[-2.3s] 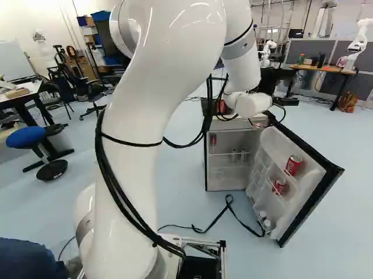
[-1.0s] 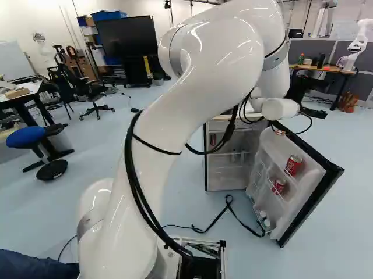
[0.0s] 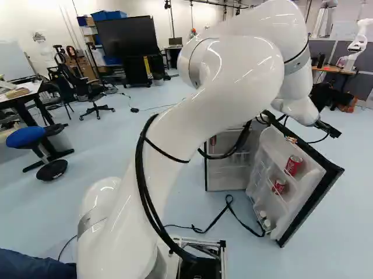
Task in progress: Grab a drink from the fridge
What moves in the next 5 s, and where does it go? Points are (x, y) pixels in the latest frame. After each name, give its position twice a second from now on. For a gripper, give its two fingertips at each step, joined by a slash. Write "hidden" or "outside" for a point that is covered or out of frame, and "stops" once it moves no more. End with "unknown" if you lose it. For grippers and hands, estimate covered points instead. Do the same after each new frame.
black mini fridge door: (288, 180) (288, 180) (288, 180) (288, 180) (288, 180) (288, 180) (288, 180) (285, 180) (267, 182) (252, 180) (242, 172)
black gripper with orange fingertips: (287, 115)/(315, 129) (293, 123)/(323, 138) (300, 131)/(330, 148) (300, 135)/(329, 152) (300, 136)/(328, 153) (305, 136)/(334, 154) (311, 138)/(339, 158) (307, 141)/(332, 163) (301, 144)/(327, 167) (296, 148)/(323, 170) (294, 151)/(322, 171)

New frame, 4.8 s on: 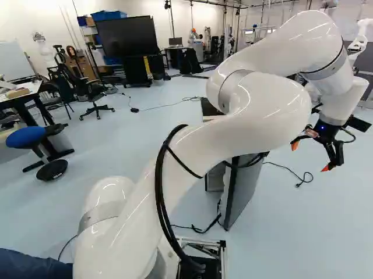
black mini fridge door: (244, 175) (239, 167) (237, 161) (237, 157) stops
black gripper with orange fingertips: (293, 151)/(321, 171) (295, 150)/(326, 169) (295, 149)/(328, 166) (288, 149)/(322, 165) (278, 151)/(311, 166) (270, 151)/(302, 166) (261, 150)/(294, 163) (252, 152)/(282, 167) (243, 151)/(271, 167) (234, 150)/(261, 165) (226, 148)/(252, 160)

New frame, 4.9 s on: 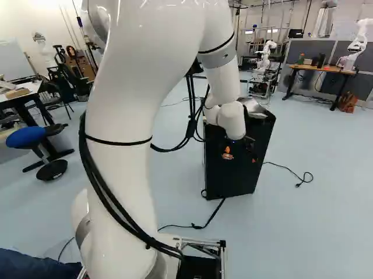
black gripper with orange fingertips: (227, 148)/(254, 162) (220, 146)/(245, 155) (217, 140)/(240, 147) (217, 138)/(240, 145) (217, 138)/(240, 145) (217, 137)/(240, 144) (217, 138)/(240, 145) (217, 137)/(241, 144) (211, 133)/(236, 139) (203, 128)/(231, 133) (199, 122)/(227, 127)

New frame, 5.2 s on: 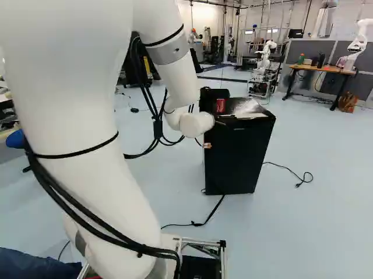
black gripper with orange fingertips: (198, 119)/(226, 124) (200, 113)/(228, 117) (204, 108)/(233, 110) (207, 105)/(233, 108) (211, 104)/(235, 106) (213, 104)/(233, 105) (216, 105)/(226, 105) (216, 101)/(227, 102) (217, 98)/(227, 98) (214, 97)/(225, 98) (211, 98)/(222, 98)

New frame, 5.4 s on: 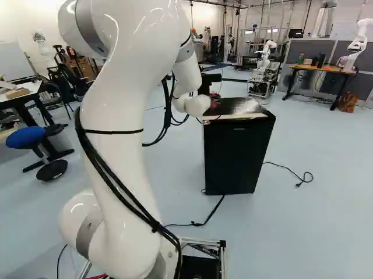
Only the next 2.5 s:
red soda can: (213, 100) (203, 104) (192, 110) (181, 121) (175, 130) (173, 134)
black gripper with orange fingertips: (209, 98)/(219, 99) (198, 102)/(209, 103) (187, 108)/(199, 109) (175, 117)/(189, 119) (169, 126)/(183, 127) (166, 131)/(181, 132)

